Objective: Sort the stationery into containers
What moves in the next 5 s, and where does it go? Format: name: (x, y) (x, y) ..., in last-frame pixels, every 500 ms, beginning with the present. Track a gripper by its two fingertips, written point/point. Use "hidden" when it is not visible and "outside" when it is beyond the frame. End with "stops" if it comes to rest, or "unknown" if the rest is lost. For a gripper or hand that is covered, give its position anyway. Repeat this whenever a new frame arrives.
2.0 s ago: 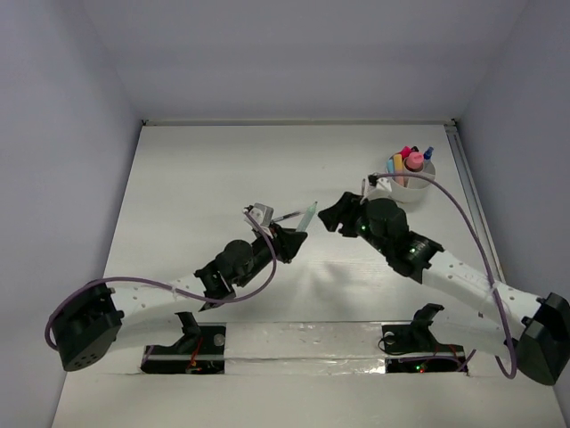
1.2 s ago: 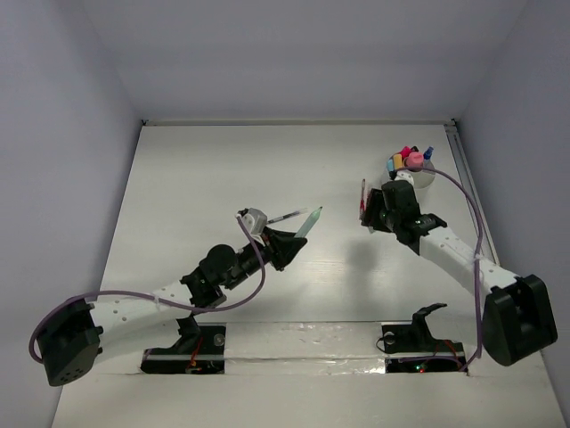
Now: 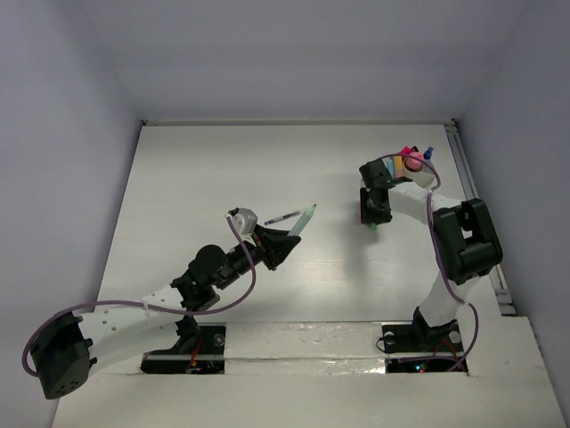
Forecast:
pale green highlighter: (302, 222) (301, 220) (303, 221) (299, 208) (298, 202) (296, 204) (293, 203) (293, 203) (293, 203) (292, 201) (290, 199)
pale green highlighter cap: (372, 223) (373, 224) (359, 206) (345, 177) (330, 172) (313, 176) (312, 174) (311, 173) (311, 172) (306, 173) (301, 178)
red and clear pen: (362, 201) (339, 200) stops
robot's left gripper: (296, 233)/(299, 236) (295, 232)/(298, 234) (296, 231)/(299, 234) (297, 222)/(299, 225) (296, 218)/(296, 219) (295, 218)/(294, 220) (293, 218)/(293, 220) (293, 219)/(293, 220) (292, 218)/(292, 219) stops
robot's right gripper: (368, 223)/(378, 222) (372, 223)/(377, 223) (361, 207)/(366, 207) (338, 169)/(341, 168) (329, 165)/(329, 163) (311, 172)/(311, 169) (311, 169)/(310, 166) (309, 167)/(309, 164) (309, 167)/(309, 164) (302, 168)/(302, 165) (299, 173)/(298, 171)

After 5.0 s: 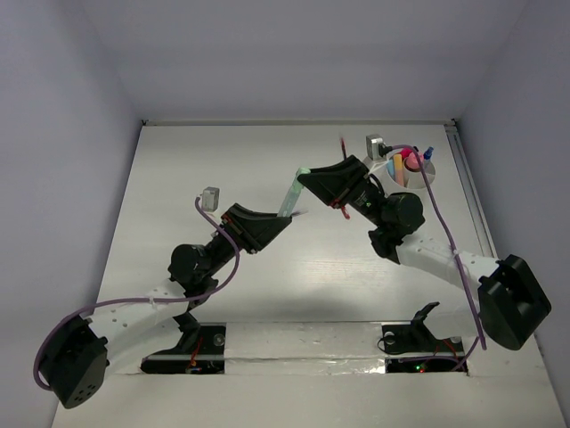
pale green highlighter: (290, 199) (291, 199) (295, 198) (297, 199) (300, 205) (303, 208) (300, 202) (345, 176) hidden hidden hidden
pale green highlighter cap: (301, 178) (303, 178) (301, 177) (301, 179) (304, 186) (308, 188) (304, 181) (353, 157) hidden hidden hidden
robot's left gripper: (289, 215)/(289, 217) (290, 213)/(291, 215) (295, 213)/(295, 215) (297, 212)/(298, 214) (303, 219)/(305, 222) (304, 225)/(306, 227) (276, 188)/(289, 207) (246, 203)/(267, 222) (259, 222)/(279, 237) stops
robot's right gripper: (299, 173)/(298, 171) (299, 178)/(298, 176) (297, 178)/(296, 176) (297, 179)/(297, 176) (295, 188)/(295, 186) (300, 195)/(301, 193) (287, 196)/(289, 195) (349, 148)/(354, 149) (407, 137)/(413, 138) (403, 140)/(409, 141) (403, 146)/(408, 146)

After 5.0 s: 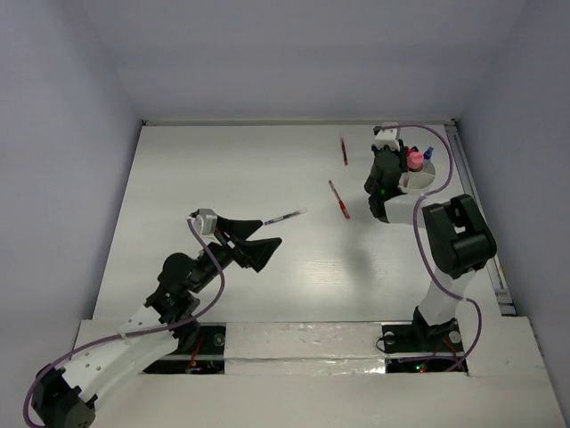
dark red pen: (344, 151) (344, 151) (344, 151) (344, 150) (347, 149) (354, 147) (354, 147) (354, 147) (354, 152) (354, 192) (357, 197)
robot's right gripper: (403, 146)/(408, 146) (405, 155)/(410, 156) (395, 142)/(416, 146) (356, 123)/(356, 123) (330, 147)/(346, 147) (340, 150)/(347, 151) (338, 143)/(352, 144) (350, 146)/(365, 148) (351, 153)/(352, 153) (353, 195)/(359, 195) (348, 187)/(359, 186)

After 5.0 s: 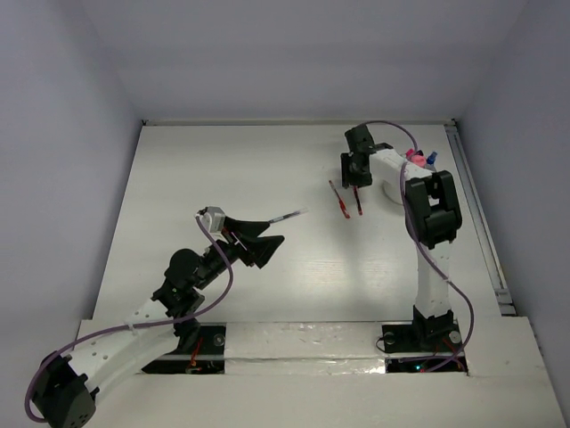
dark red pen: (357, 197) (354, 197) (370, 168) hidden hidden hidden hidden (427, 181) (427, 181) (427, 181) hidden
red and clear pen: (339, 200) (339, 200) (339, 200) (339, 200) (339, 200) (339, 200) (339, 200) (339, 200) (339, 200) (336, 200) (383, 183)
robot's right gripper: (348, 187)/(359, 186) (353, 183)/(353, 183) (391, 133)/(393, 133) (455, 150)/(457, 151) (454, 155)/(456, 156) (445, 158)/(446, 159) (437, 150)/(447, 157) (330, 166)/(345, 164) (326, 189)/(337, 187) (331, 186)/(331, 186) (391, 137)/(391, 137)

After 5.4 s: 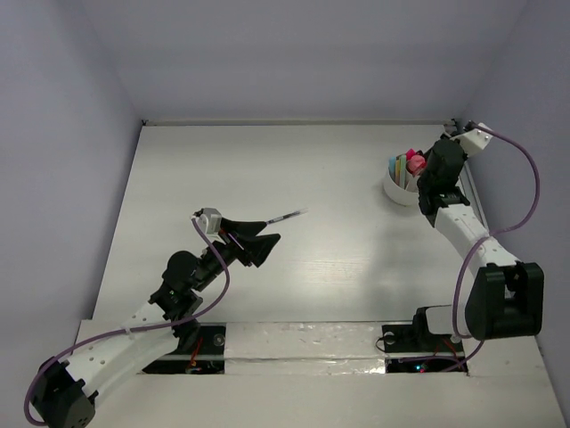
black and clear pen: (286, 217) (286, 217) (286, 217) (286, 217) (286, 216) (285, 214) (285, 211) (287, 206) (298, 209) (305, 212) (330, 200)
robot's left gripper: (266, 223)/(278, 233) (266, 223)/(278, 233) (266, 223)/(278, 233) (265, 223)/(278, 233) (260, 221)/(273, 231) (254, 219)/(269, 228) stops
robot's right gripper: (448, 141)/(448, 141) (451, 151)/(451, 151) (444, 161)/(445, 162) (432, 161)/(446, 171) (343, 156)/(343, 156) (283, 222)/(299, 221) (277, 211)/(295, 210) (284, 199)/(296, 198) (296, 199)/(298, 199) (299, 204)/(307, 201) (309, 200)/(309, 200)

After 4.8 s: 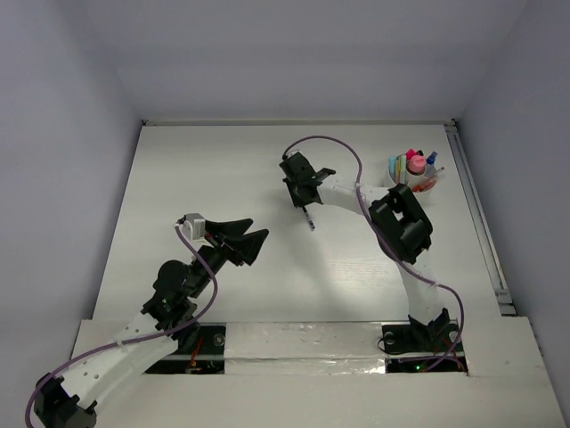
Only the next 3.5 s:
black and clear pen: (305, 211) (367, 182) hidden hidden hidden hidden (425, 181) (425, 181)
robot's left gripper: (252, 220)/(267, 229) (252, 220)/(267, 229) (252, 220)/(267, 229) (253, 220)/(268, 229) (254, 220)/(268, 229) (253, 220)/(268, 229) (251, 219)/(270, 230) (226, 197)/(241, 216)
robot's right gripper: (302, 200)/(303, 200) (369, 164)/(369, 164) (459, 155)/(459, 155) (450, 161)/(450, 161) (444, 162)/(444, 162) (428, 153)/(441, 163) (414, 143)/(441, 158) (420, 167)/(445, 159)

